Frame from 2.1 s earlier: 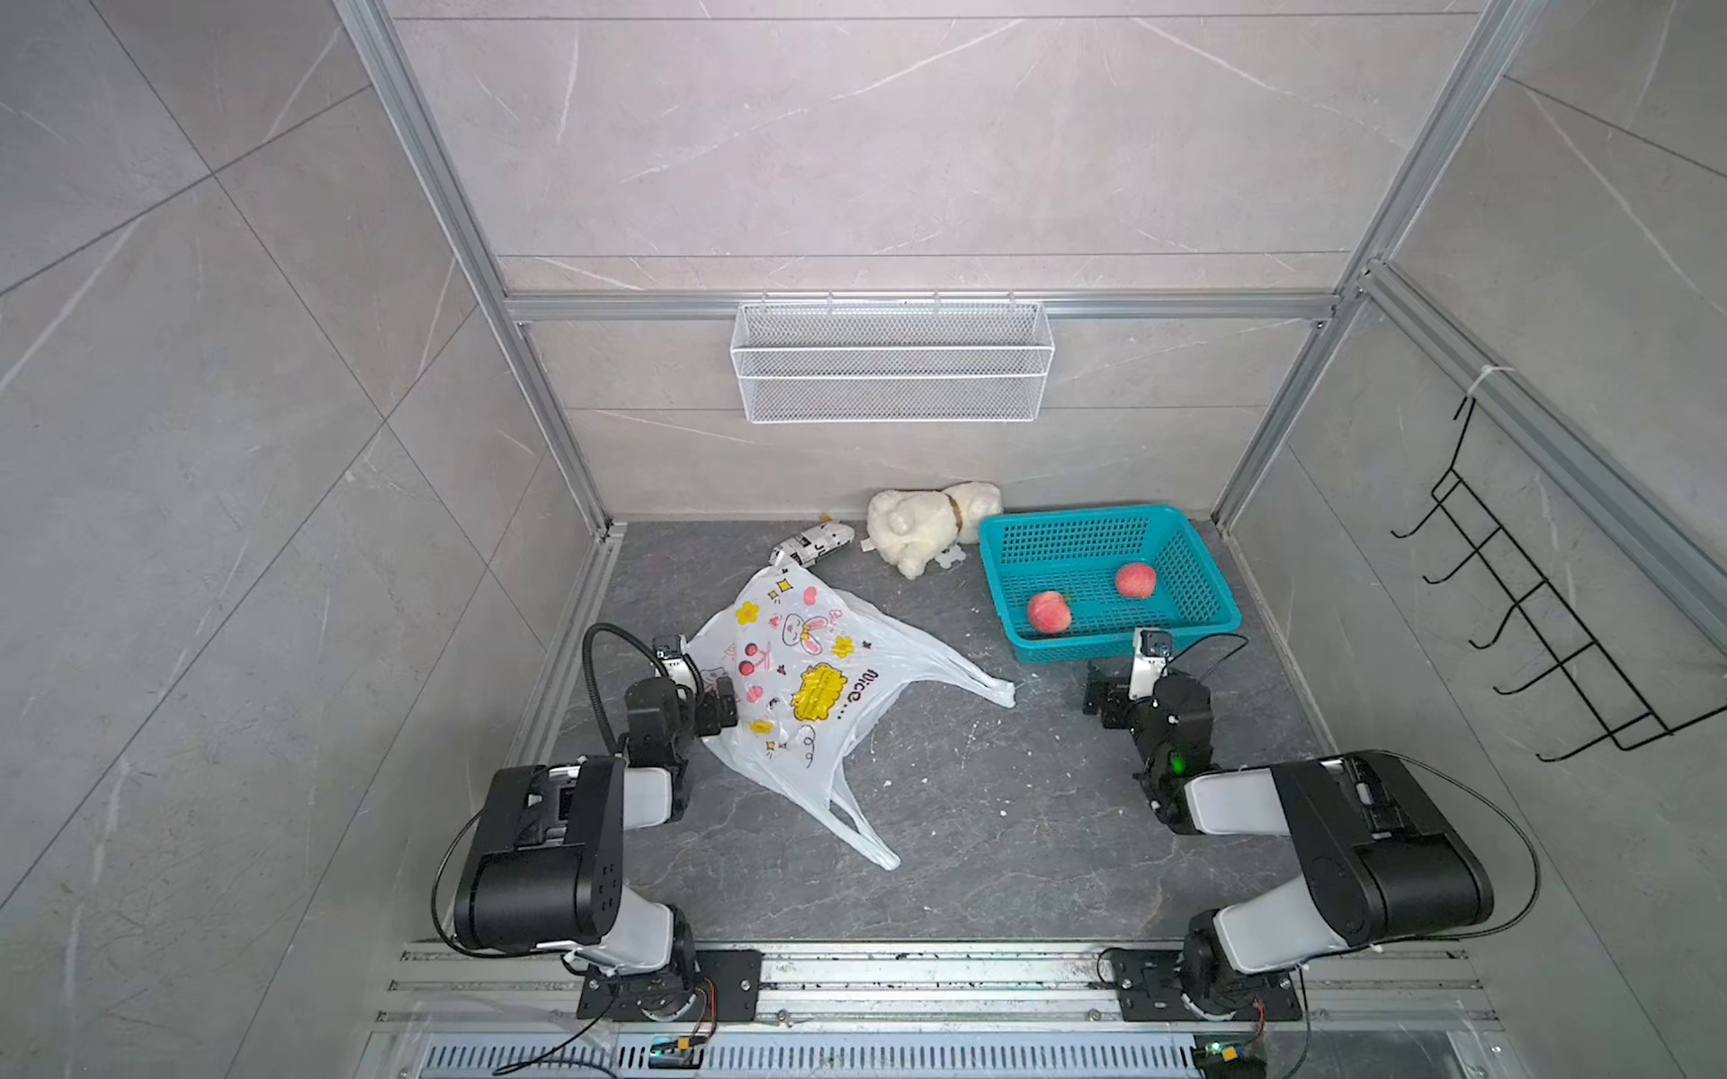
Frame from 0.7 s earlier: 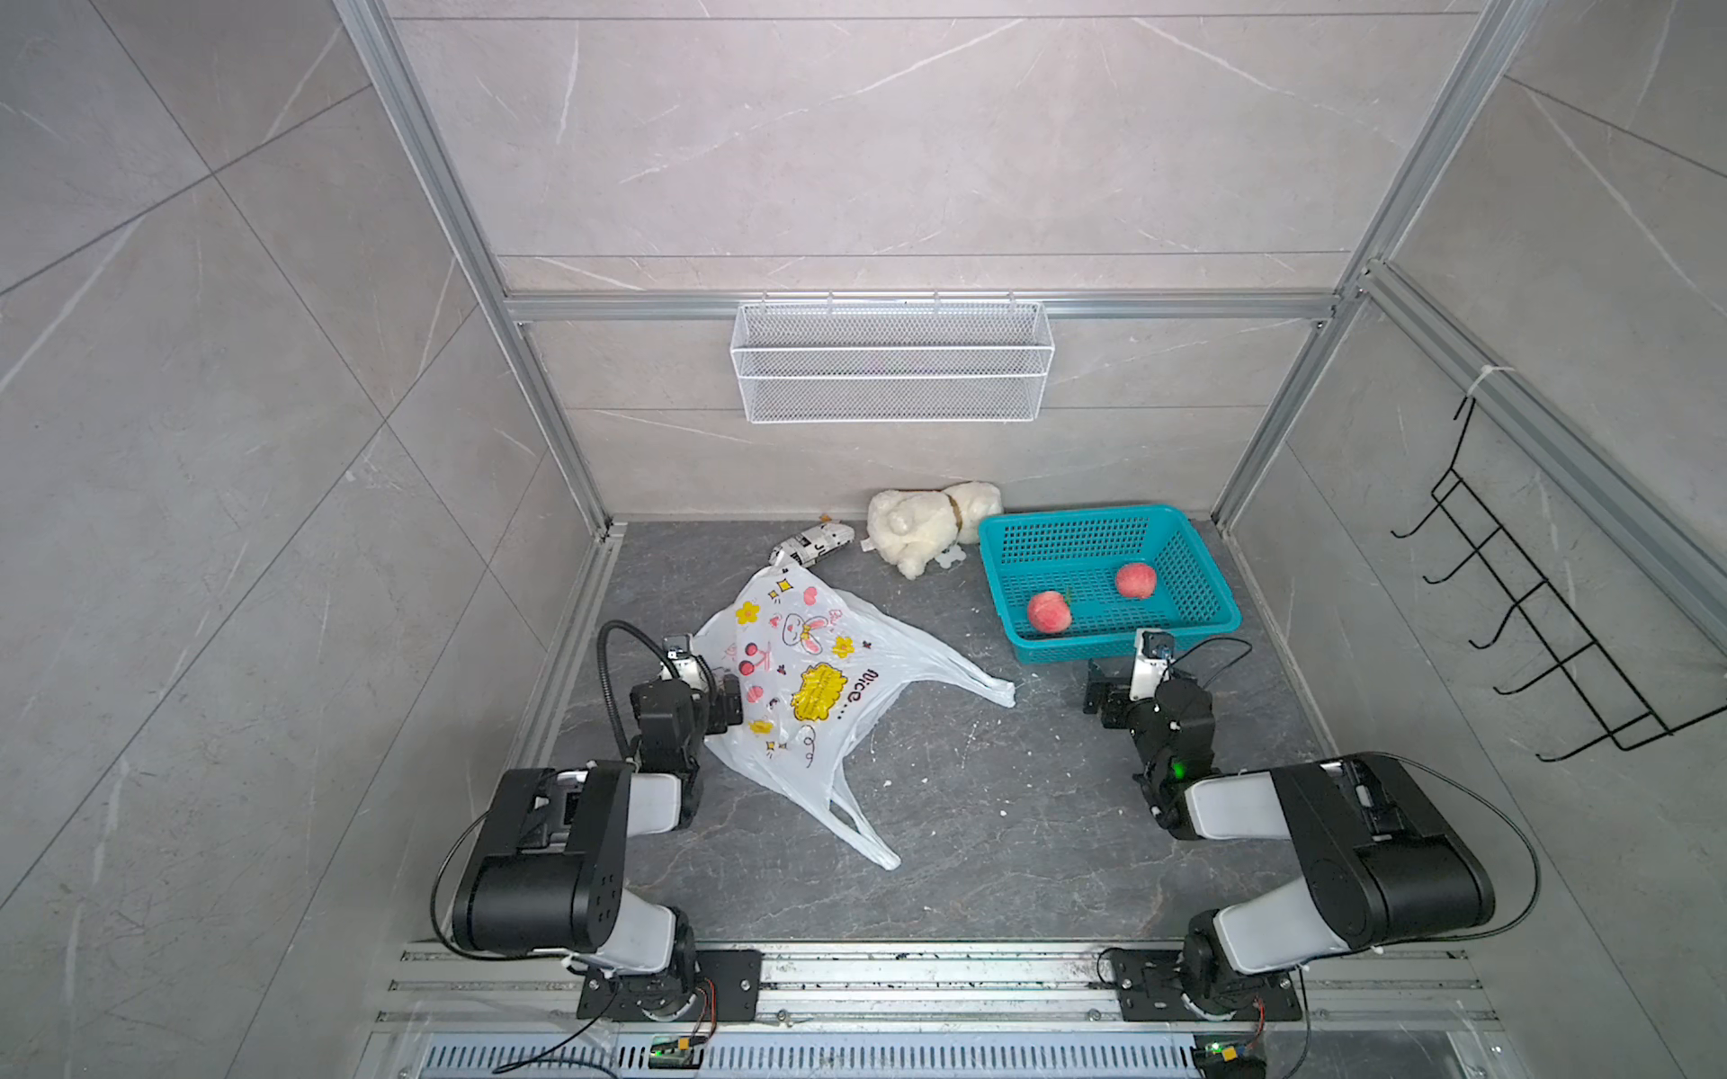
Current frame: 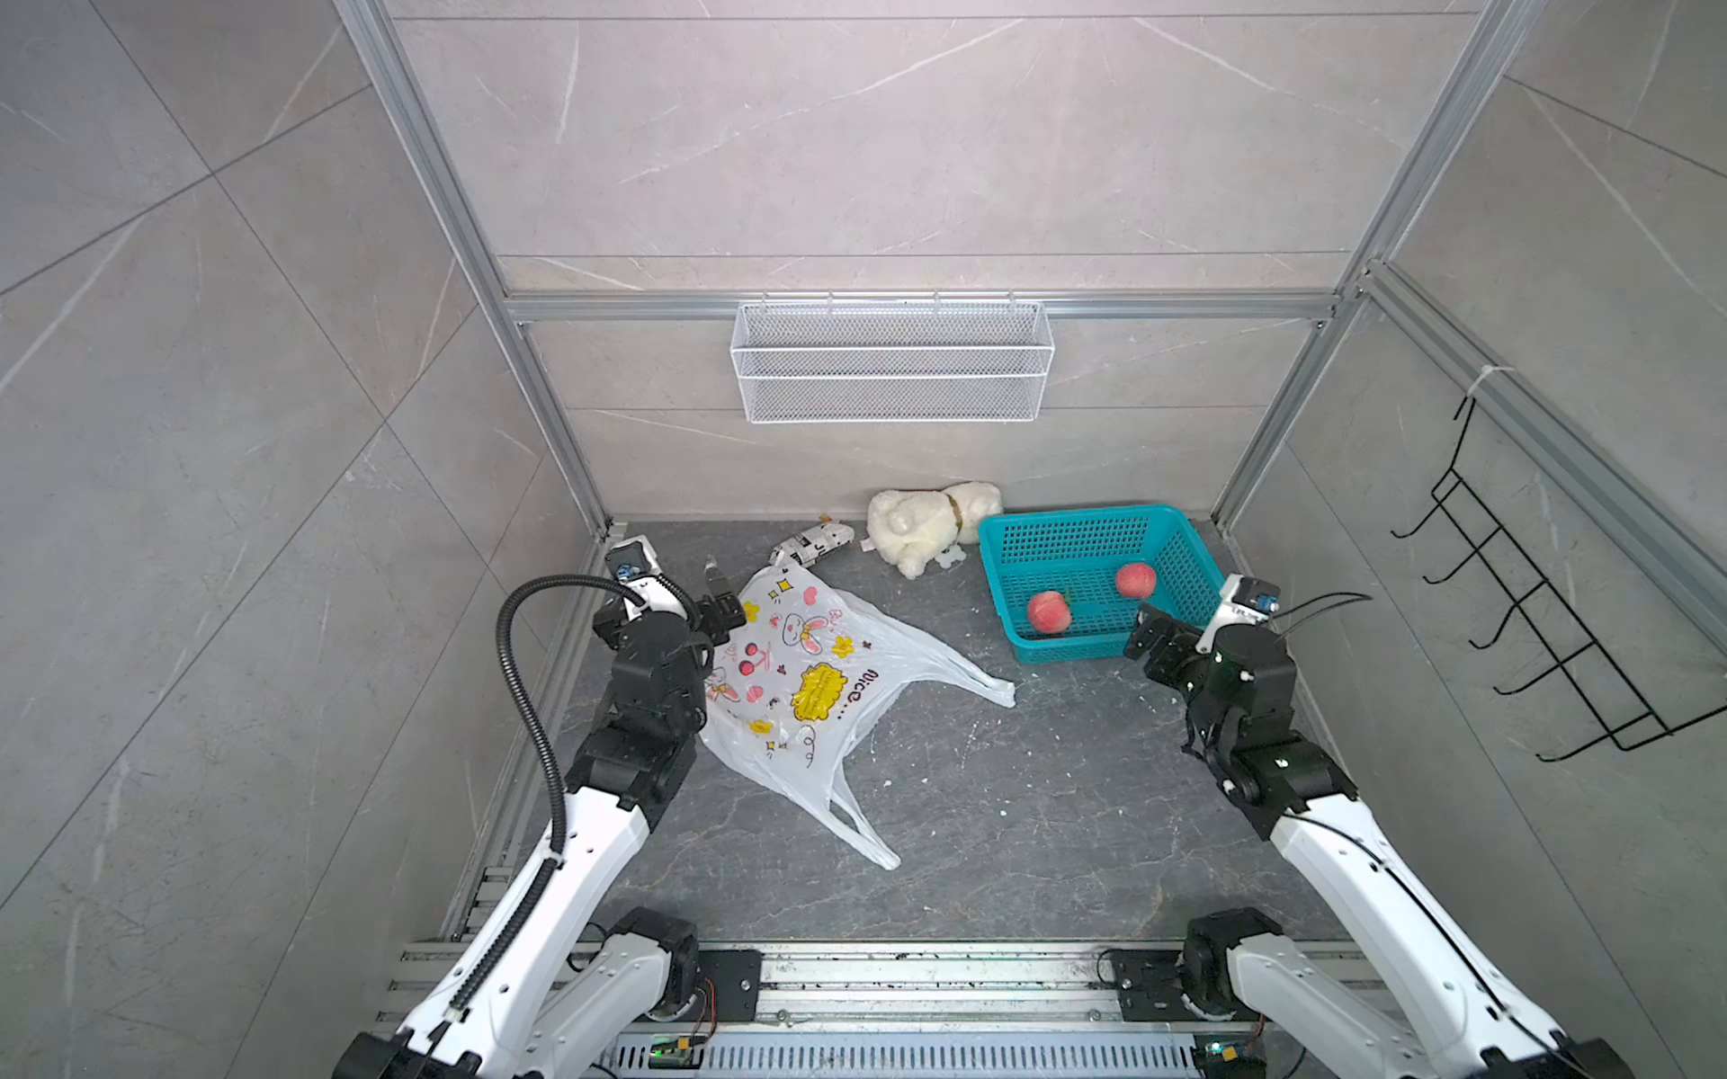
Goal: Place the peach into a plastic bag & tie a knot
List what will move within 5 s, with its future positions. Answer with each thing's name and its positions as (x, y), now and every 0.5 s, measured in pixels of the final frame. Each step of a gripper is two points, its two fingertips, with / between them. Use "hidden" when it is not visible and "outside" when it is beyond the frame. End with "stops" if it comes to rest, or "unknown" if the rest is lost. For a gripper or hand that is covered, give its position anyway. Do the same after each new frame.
white printed plastic bag: (812, 691) (812, 691) (812, 691) (812, 691) (815, 691) (823, 693) (854, 671) (872, 678) (885, 692) (898, 705) (909, 707)
robot's left gripper: (633, 586)/(711, 562) (744, 578)/(816, 580) (845, 685)/(898, 718) (851, 700)/(882, 719) (871, 713)/(872, 714) (892, 683)/(892, 683) (898, 605)/(898, 604) (935, 621)/(936, 621) (940, 630)/(941, 630) (943, 637)/(945, 635) (928, 648)/(948, 633)
robot's right gripper: (1143, 607)/(1210, 635) (1111, 627)/(1165, 649) (1003, 669)/(1043, 675) (1012, 666)/(1055, 674) (1022, 659)/(1066, 668) (1029, 661)/(1074, 671) (1081, 632)/(1120, 653) (950, 630)/(964, 645) (940, 620)/(948, 631) (934, 623)/(935, 624) (935, 623)/(935, 624)

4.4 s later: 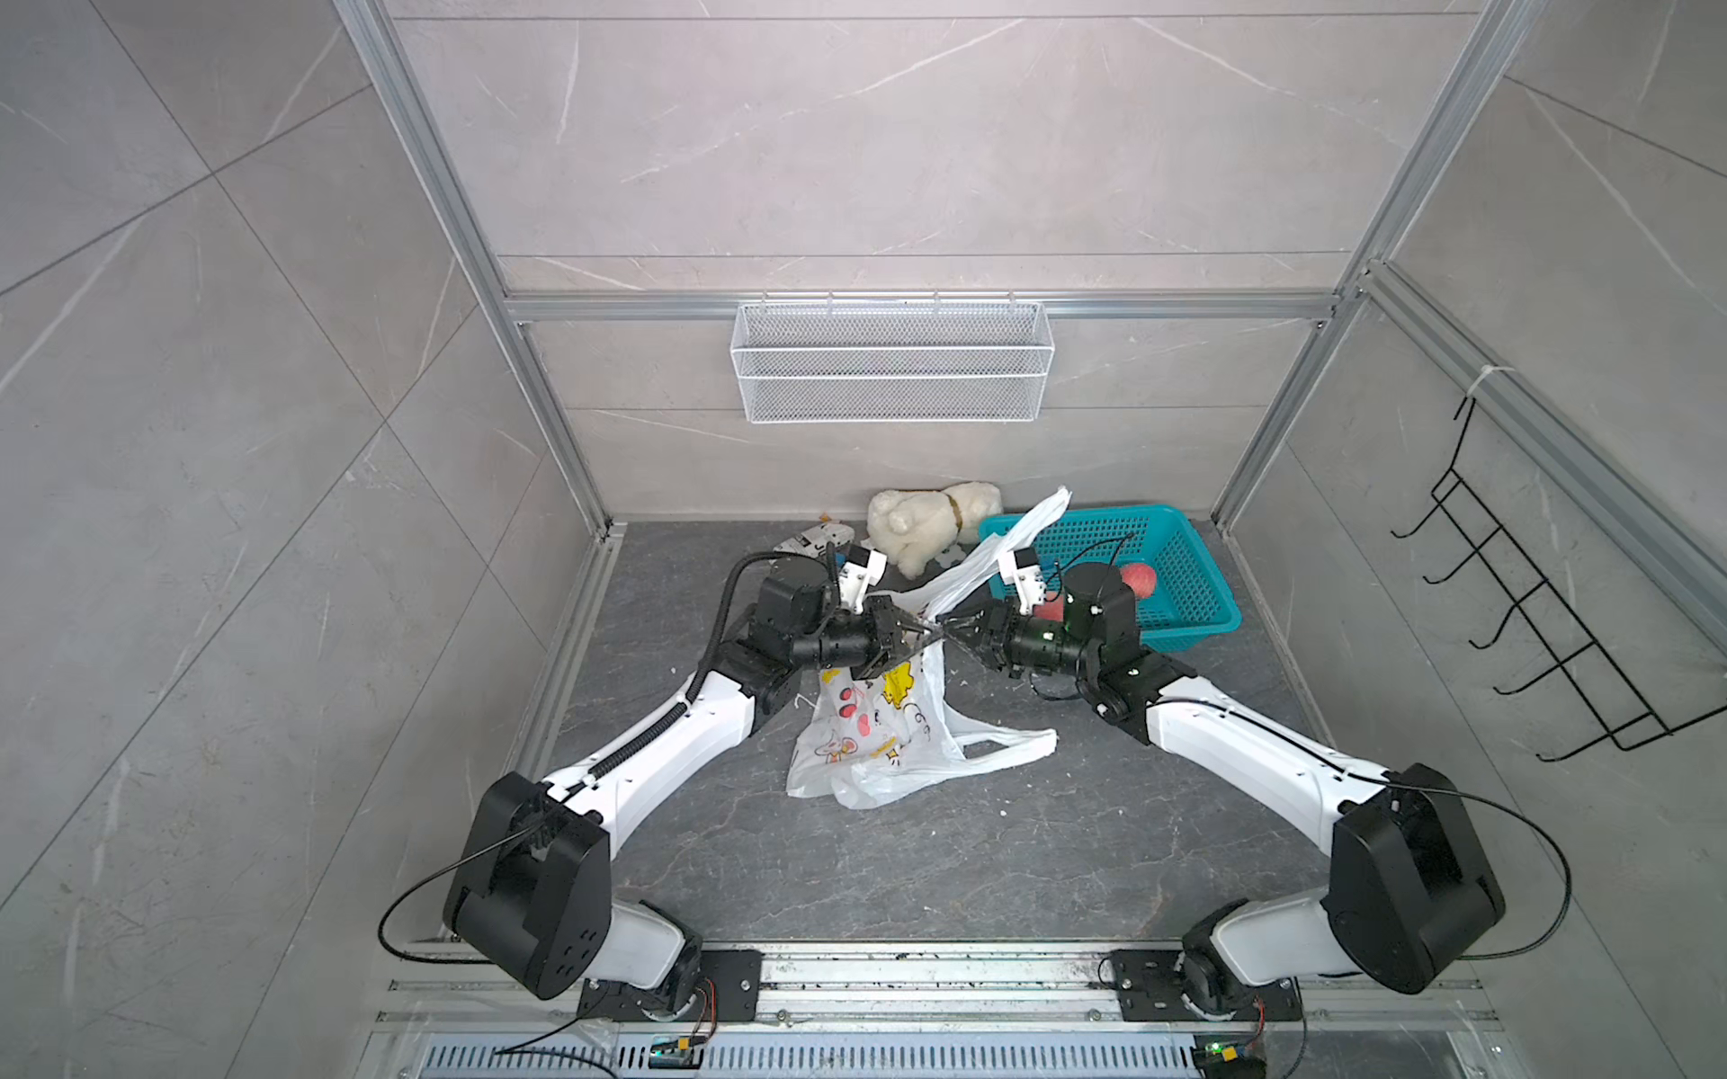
white printed plastic bag: (896, 704) (907, 707) (917, 709) (901, 682) (855, 655) (842, 682) (831, 715) (832, 699) (853, 685) (893, 665) (918, 652)
robot's left gripper: (942, 636)/(943, 635) (932, 648)/(949, 635) (956, 640)/(957, 640) (893, 615)/(893, 615) (772, 626)/(772, 626) (779, 660)/(780, 660) (798, 666)/(798, 666) (829, 647)/(829, 647) (844, 614)/(844, 613) (872, 596)/(872, 596) (776, 620)/(777, 620)
robot's right gripper: (935, 621)/(939, 627) (933, 622)/(934, 623) (945, 624)/(945, 624) (972, 640)/(972, 640) (1069, 641)/(1070, 642) (1078, 657)/(1078, 658) (1069, 611)/(1093, 628) (911, 742)/(937, 739) (943, 731)/(978, 735) (957, 676)/(957, 677) (991, 670)/(991, 671)

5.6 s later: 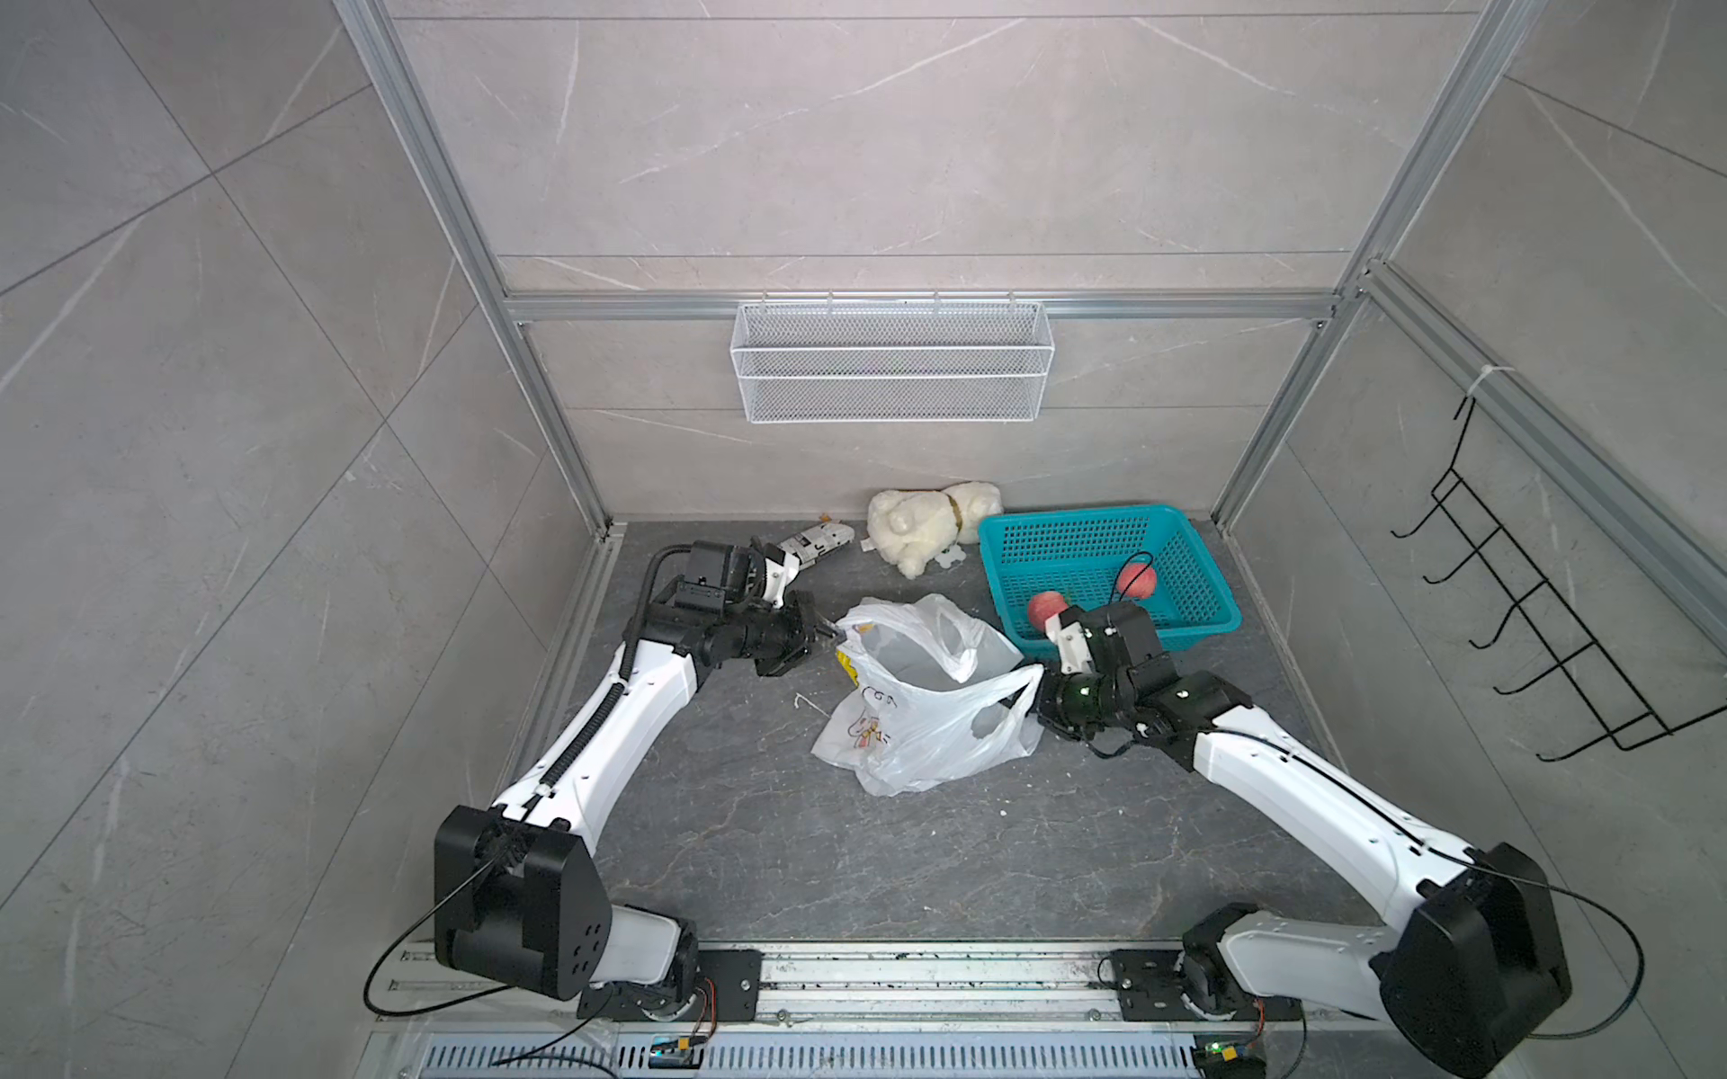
pink peach: (1050, 612) (1050, 612) (1050, 612) (1050, 612) (1046, 612) (1040, 612) (1049, 606) (1069, 593) (1050, 680) (993, 726) (942, 699)
robot's right gripper: (990, 691)/(1021, 707) (1052, 632)/(1106, 651) (1033, 568)/(1094, 588) (1025, 575)/(1084, 591) (1018, 599)/(1072, 613) (1020, 600)/(1064, 611) (1020, 610)/(1053, 619) (1044, 587)/(1078, 600) (1027, 679)/(1059, 684) (969, 738)/(1000, 736) (918, 697)/(952, 702)

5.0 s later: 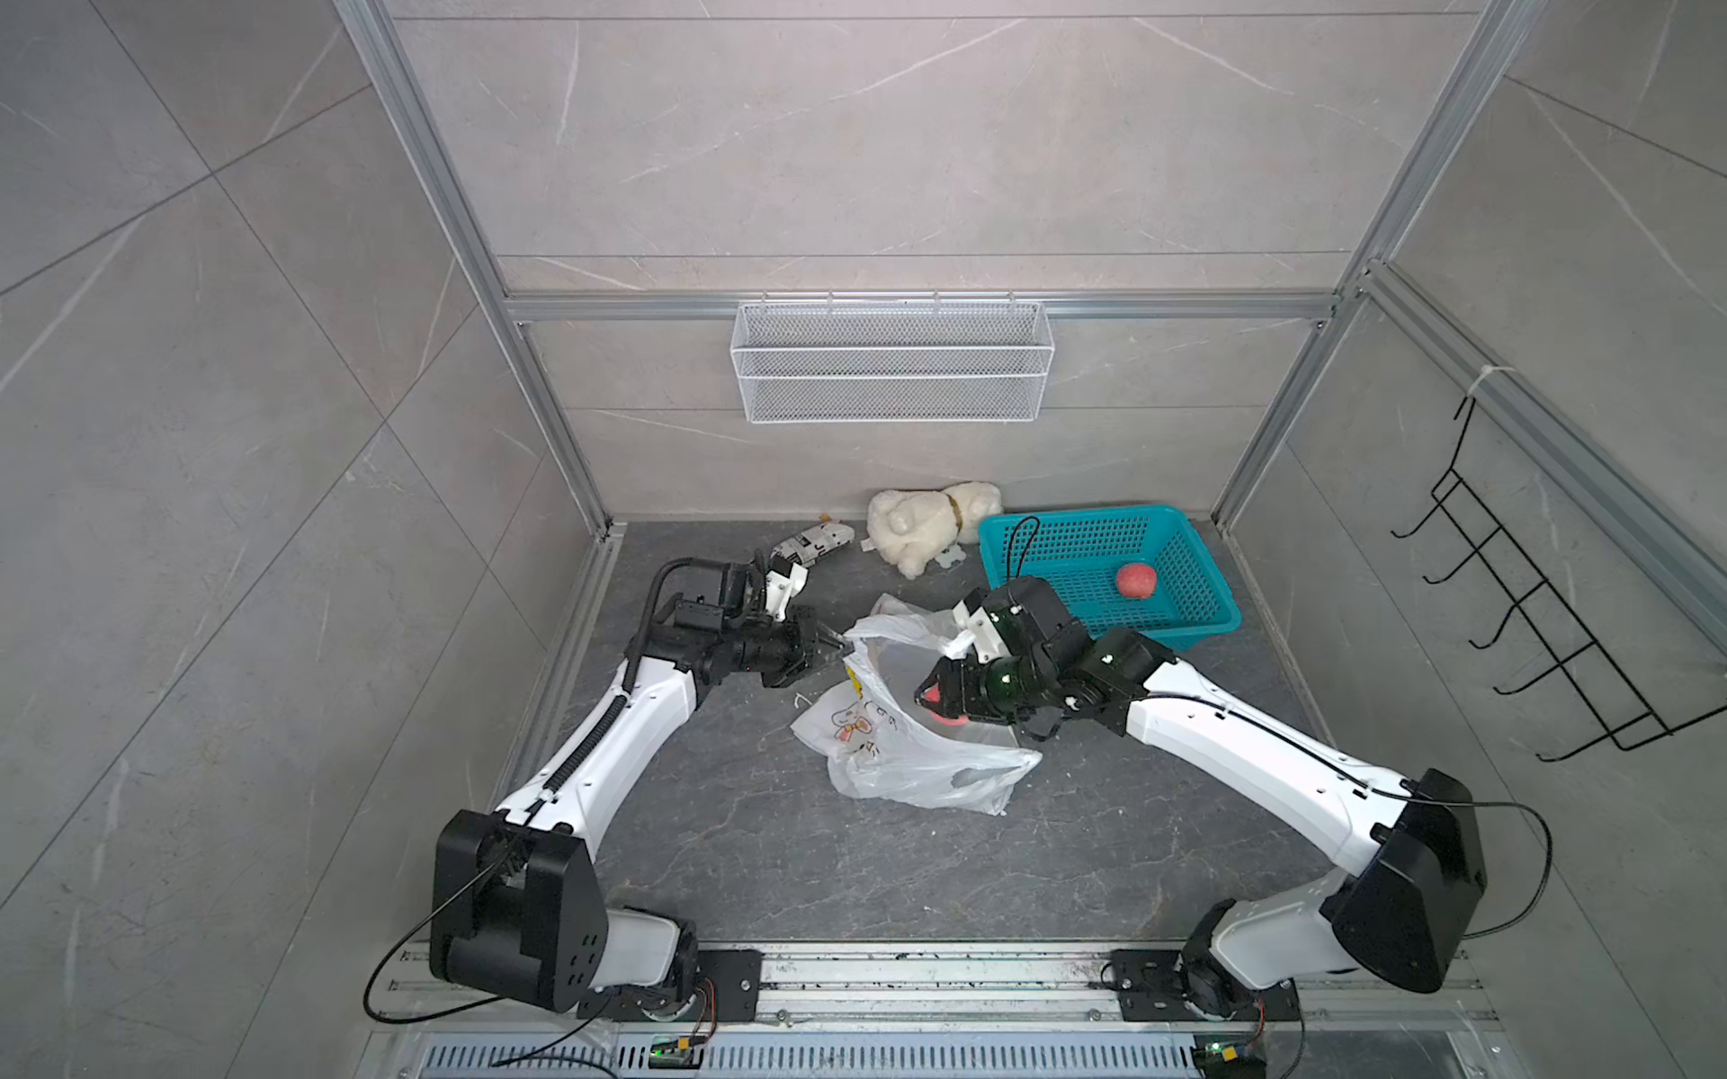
robot's right gripper: (918, 698)/(952, 702) (906, 662)/(957, 673) (910, 664)/(967, 672) (970, 698)/(1028, 690) (1124, 667)/(1196, 698) (1163, 647)/(1212, 703) (1138, 548)/(1193, 577) (1115, 545)/(1174, 562) (1119, 563)/(1172, 580) (1111, 570)/(1153, 585) (1107, 581)/(1140, 593)

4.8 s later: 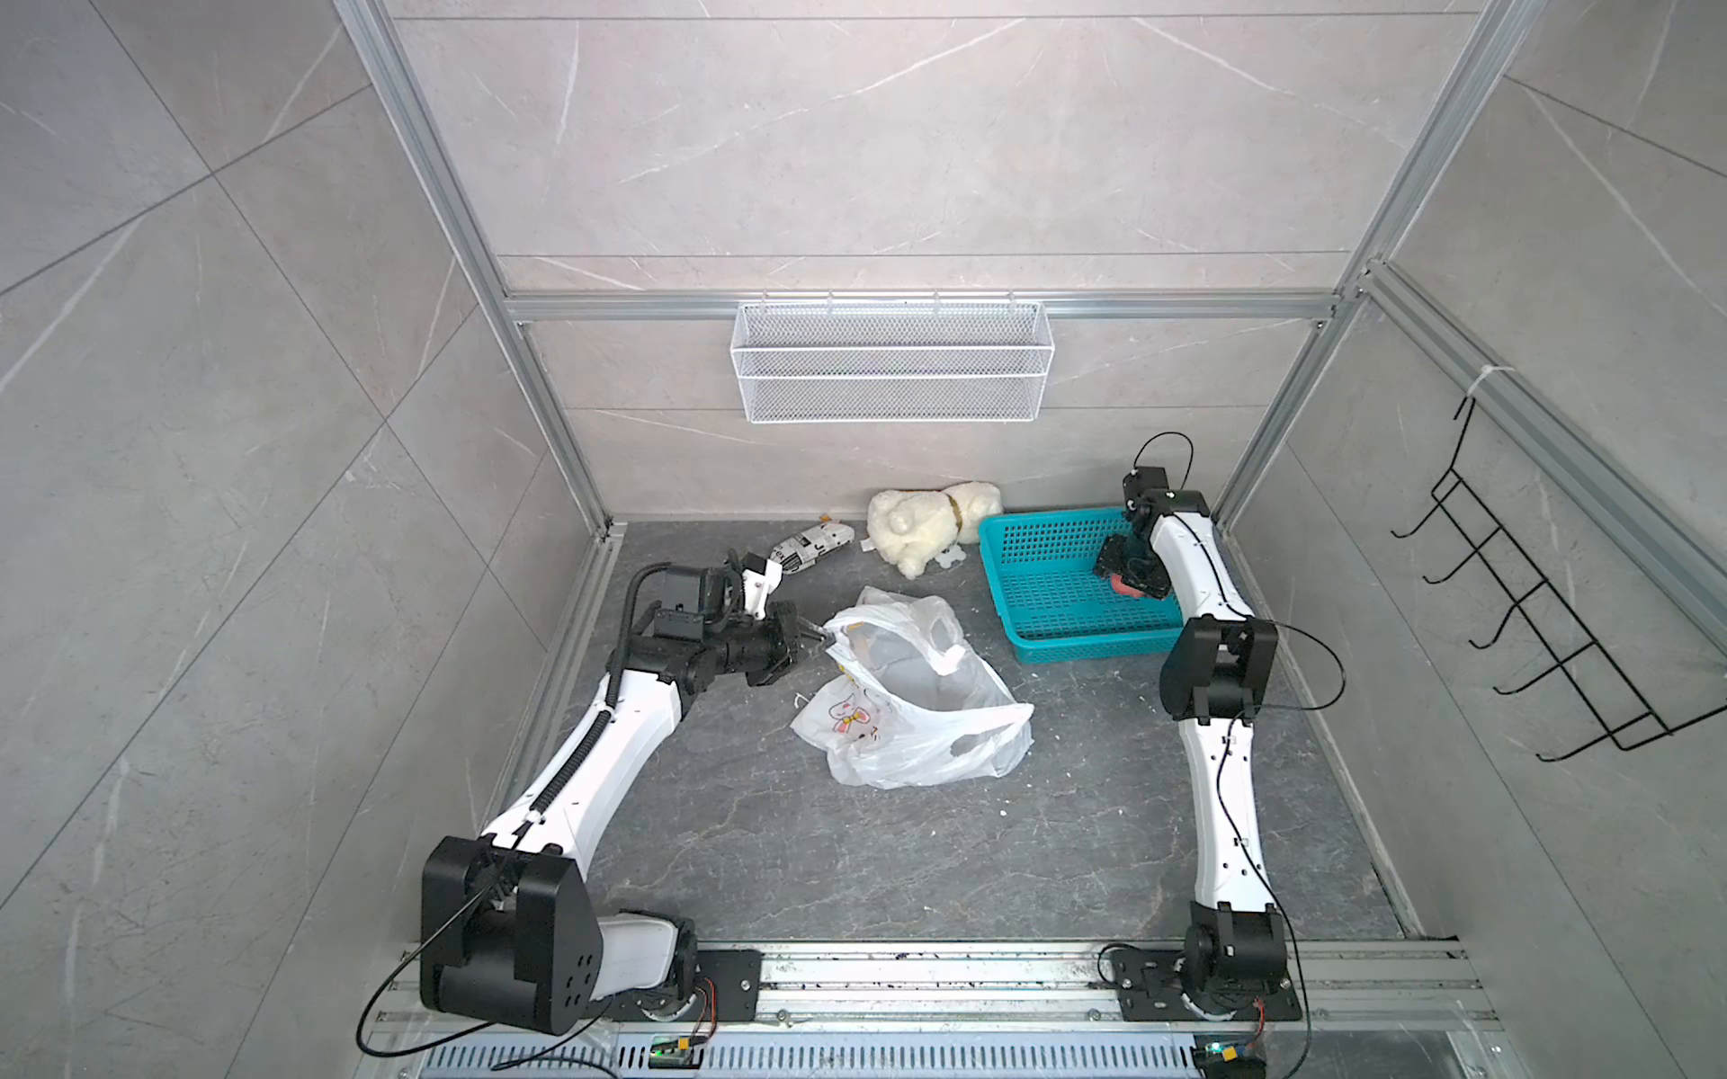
pink peach: (1128, 577) (1128, 575) (1084, 591) (1044, 648) (971, 726) hidden hidden hidden (911, 641) stops
robot's right gripper: (1106, 577)/(1147, 592) (1110, 577)/(1141, 589) (1090, 549)/(1124, 561) (1027, 664)/(1061, 666) (946, 742)/(976, 739) (902, 685)/(935, 692) (883, 656)/(924, 675) (876, 654)/(927, 666) (941, 672)/(980, 649) (918, 664)/(958, 632) (922, 653)/(965, 617)

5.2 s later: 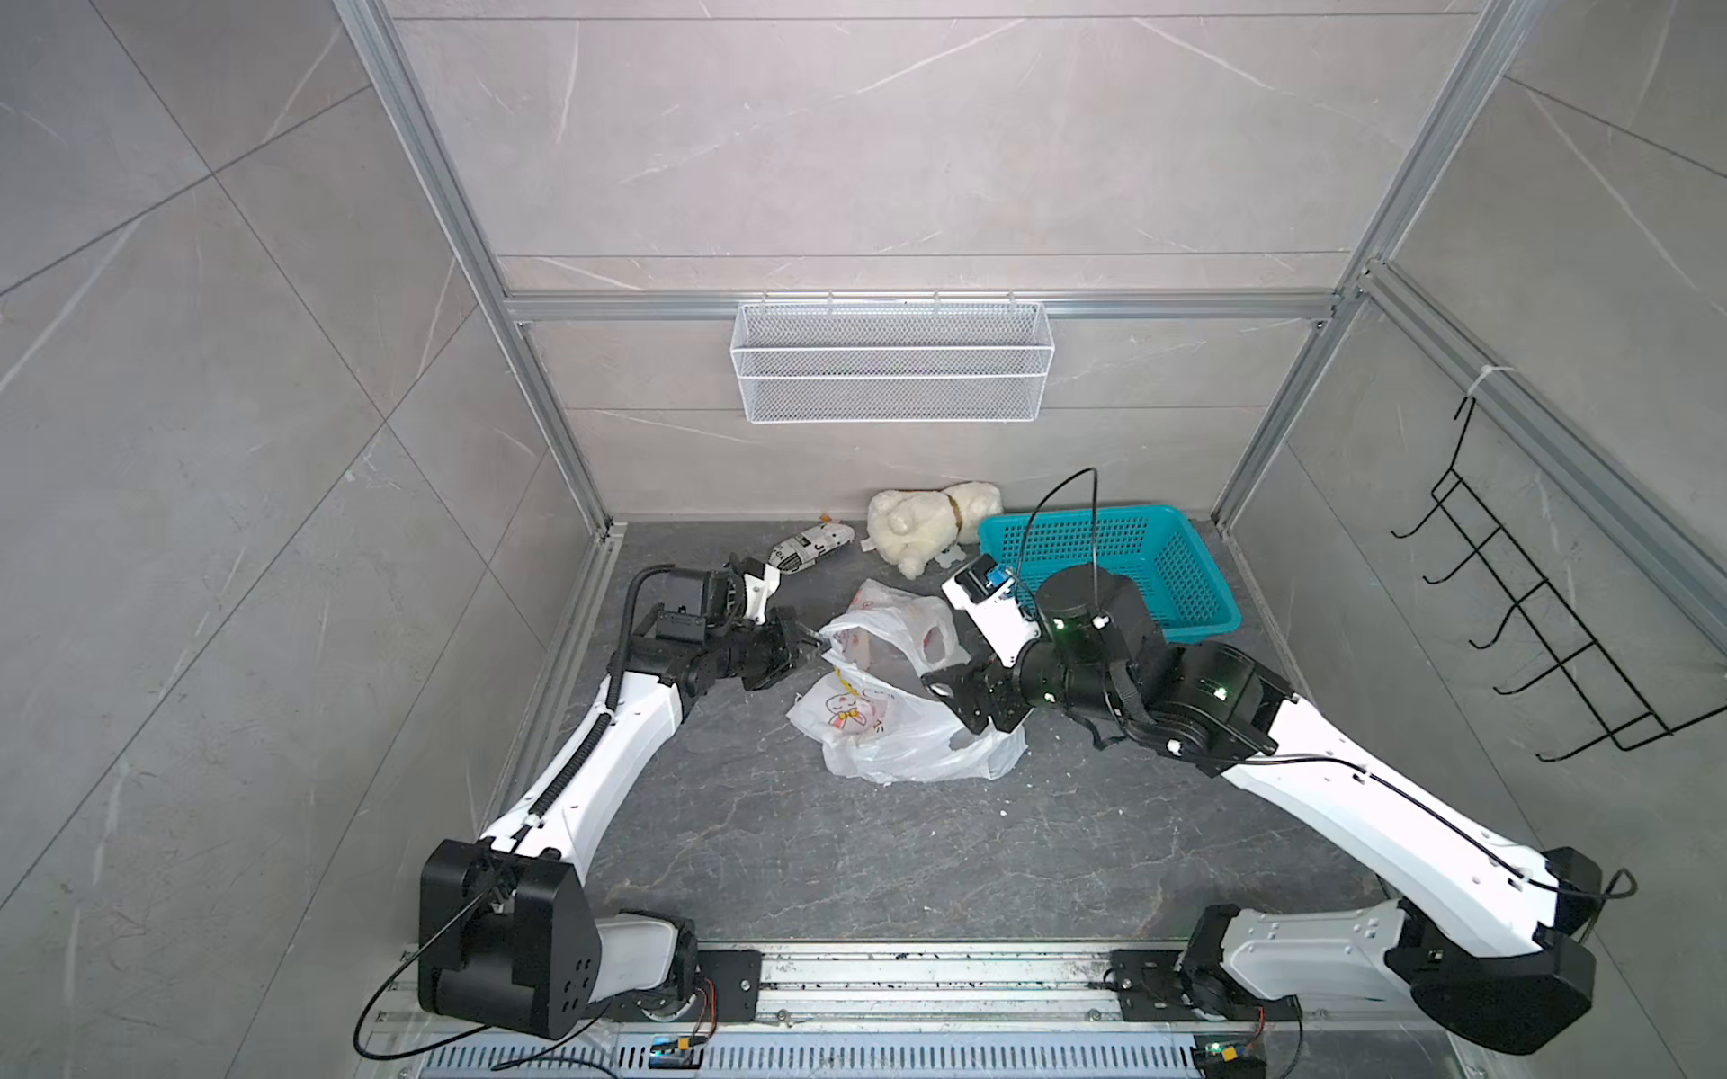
white printed plastic bag: (901, 693) (899, 693) (896, 695) (898, 689) (905, 687) (907, 685) (907, 680) (914, 684) (922, 706) (914, 725) (907, 742)
pink peach: (915, 637) (910, 637) (899, 643) hidden hidden hidden hidden (893, 685) hidden (853, 794) (872, 785)
robot's left gripper: (828, 646)/(828, 646) (830, 646)/(830, 645) (808, 627)/(842, 623) (899, 669)/(933, 686) (924, 802)/(984, 848) (1003, 768)/(1063, 848) (1016, 781)/(1017, 782) (839, 649)/(840, 650) (748, 578)/(749, 579) (743, 622)/(743, 622) (781, 589)/(782, 589)
robot's right gripper: (925, 680)/(968, 637) (914, 672)/(931, 657) (931, 588)/(932, 587) (951, 529)/(952, 529) (971, 533)/(972, 533) (971, 540)/(973, 540) (973, 539)/(974, 539) (1060, 524)/(1061, 524) (1148, 566)/(1149, 567) (1089, 649)/(1090, 649) (1040, 648)/(1041, 648)

